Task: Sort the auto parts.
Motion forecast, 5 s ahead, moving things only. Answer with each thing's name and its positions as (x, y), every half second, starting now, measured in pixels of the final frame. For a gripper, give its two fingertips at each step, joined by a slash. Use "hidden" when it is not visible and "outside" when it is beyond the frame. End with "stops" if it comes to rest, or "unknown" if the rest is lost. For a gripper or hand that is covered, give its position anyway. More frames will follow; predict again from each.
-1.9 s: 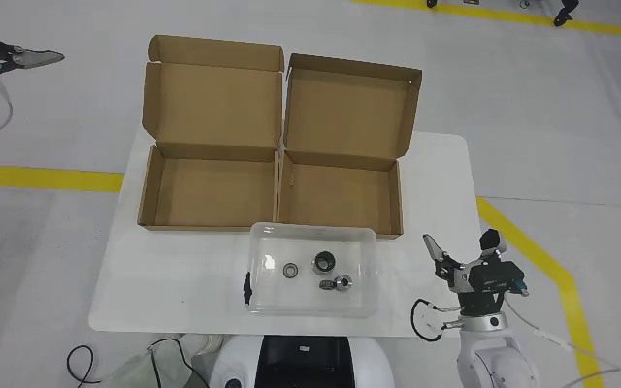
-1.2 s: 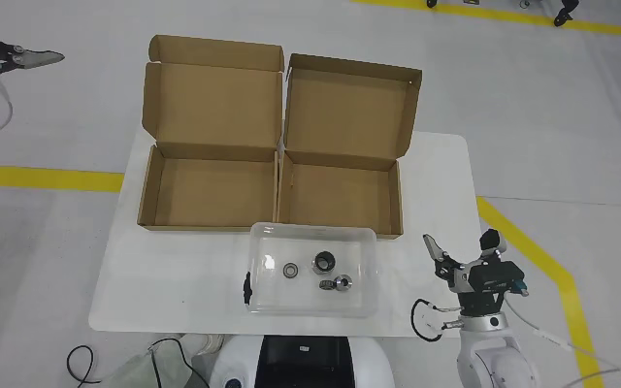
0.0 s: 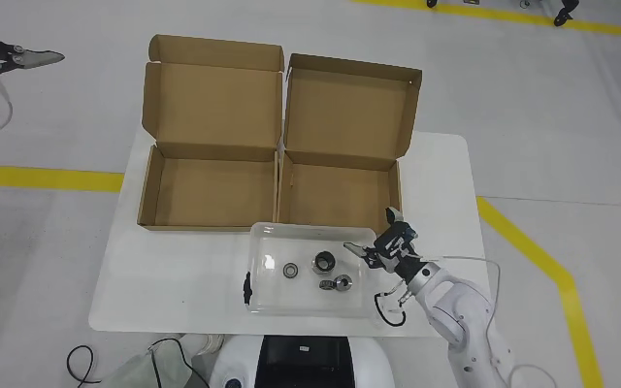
large dark ribbed metal cylinder: (323, 263) (323, 263) (323, 263) (323, 263) (323, 263) (323, 263) (323, 263) (320, 259) (319, 243) (318, 223) (319, 196)
robot's right gripper: (343, 247)/(388, 208) (343, 247)/(388, 208) (316, 280)/(340, 222) (312, 287)/(330, 237) (316, 285)/(335, 241) (315, 286)/(332, 245) (314, 274)/(322, 256) (313, 269)/(320, 254) (306, 257)/(313, 239) (312, 237)/(319, 216) (307, 218)/(314, 191)

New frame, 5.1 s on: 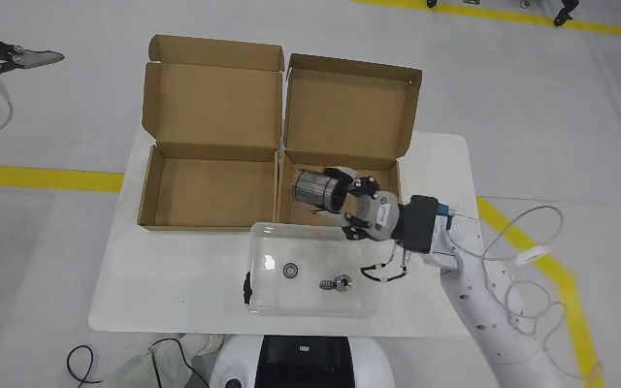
large dark ribbed metal cylinder: (319, 191) (335, 182) (335, 182) (334, 174) (332, 160) (329, 162) (323, 176) (321, 185) (321, 190) (320, 195) (320, 196)
robot's right gripper: (315, 210)/(322, 182) (334, 206)/(342, 173) (334, 206)/(342, 173) (332, 197)/(340, 167) (322, 169)/(330, 150) (320, 167)/(329, 155) (311, 184)/(319, 173) (312, 193)/(321, 183) (310, 197)/(321, 184) (302, 205)/(327, 170) (302, 229)/(316, 174)

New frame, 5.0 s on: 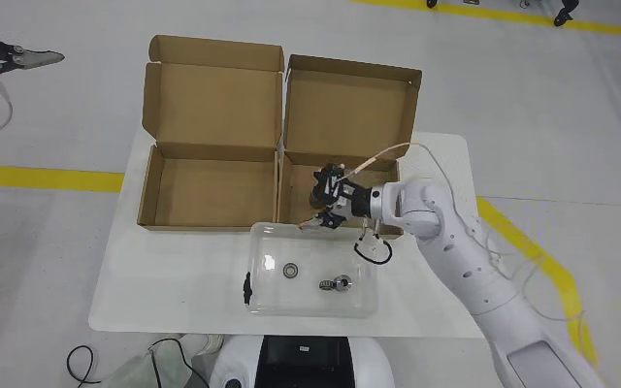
robot's right gripper: (302, 229)/(316, 174) (307, 246)/(316, 186) (307, 246)/(317, 187) (316, 275)/(329, 210) (335, 294)/(346, 234) (334, 298)/(342, 253) (337, 301)/(344, 261) (337, 305)/(344, 264) (337, 297)/(342, 274) (338, 289)/(340, 278) (332, 269)/(334, 258)

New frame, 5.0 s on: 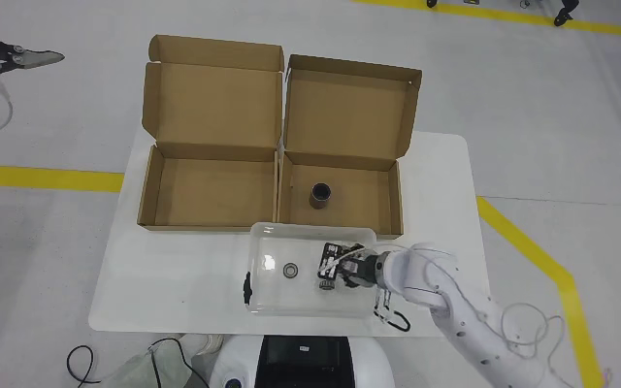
small silver metal cylinder: hidden hidden (320, 198) (330, 178) (340, 157) (341, 154) (344, 166) (347, 178) (349, 190) (349, 196) (348, 198)
robot's right gripper: (332, 269)/(334, 258) (311, 239)/(315, 226) (310, 210)/(315, 196) (333, 176)/(338, 160) (336, 176)/(341, 154) (335, 170)/(342, 151) (339, 177)/(346, 162) (347, 178)/(354, 168) (347, 196)/(353, 188) (342, 200)/(348, 193) (339, 205)/(349, 192)

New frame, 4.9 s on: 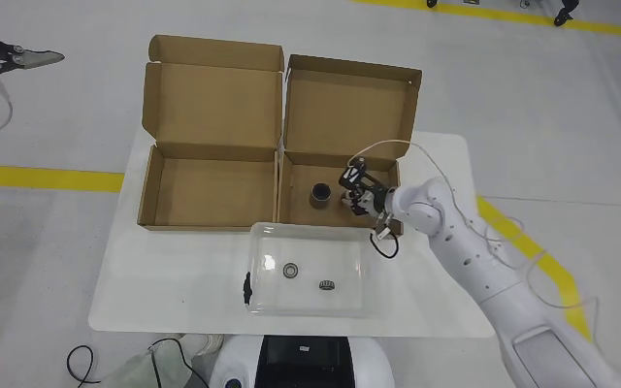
small tapered roller bearing: (327, 285) (327, 285) (327, 285) (327, 285) (327, 285) (327, 285) (327, 285) (323, 281) (318, 276) (305, 250) (292, 212)
robot's right gripper: (342, 202)/(348, 194) (330, 215)/(356, 178) (319, 229)/(341, 176) (315, 286)/(316, 233) (317, 289)/(318, 257) (318, 299)/(320, 270) (323, 300)/(325, 272) (326, 287)/(326, 285) (319, 282)/(320, 281) (306, 257)/(306, 256) (293, 215)/(293, 214)

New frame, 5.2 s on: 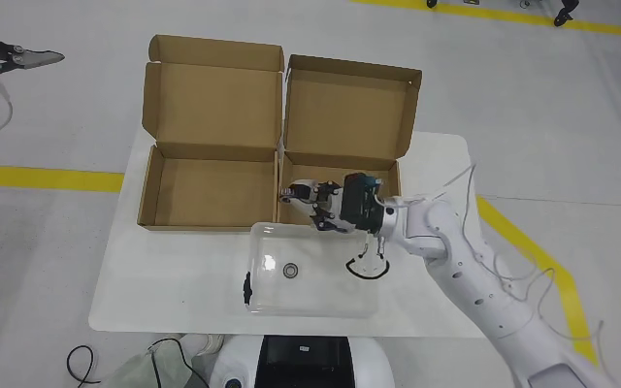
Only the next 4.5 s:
small tapered roller bearing: (288, 195) (277, 177) (278, 172) (276, 171) (266, 169) (256, 174) (250, 185) (245, 195) stops
robot's right gripper: (288, 200)/(288, 199) (279, 180)/(279, 179) (280, 175)/(280, 174) (280, 175)/(280, 174) (267, 169)/(267, 168) (255, 174)/(255, 173) (247, 185)/(247, 184) (242, 197)/(242, 196) (240, 199)/(240, 198) (236, 198)/(240, 190)

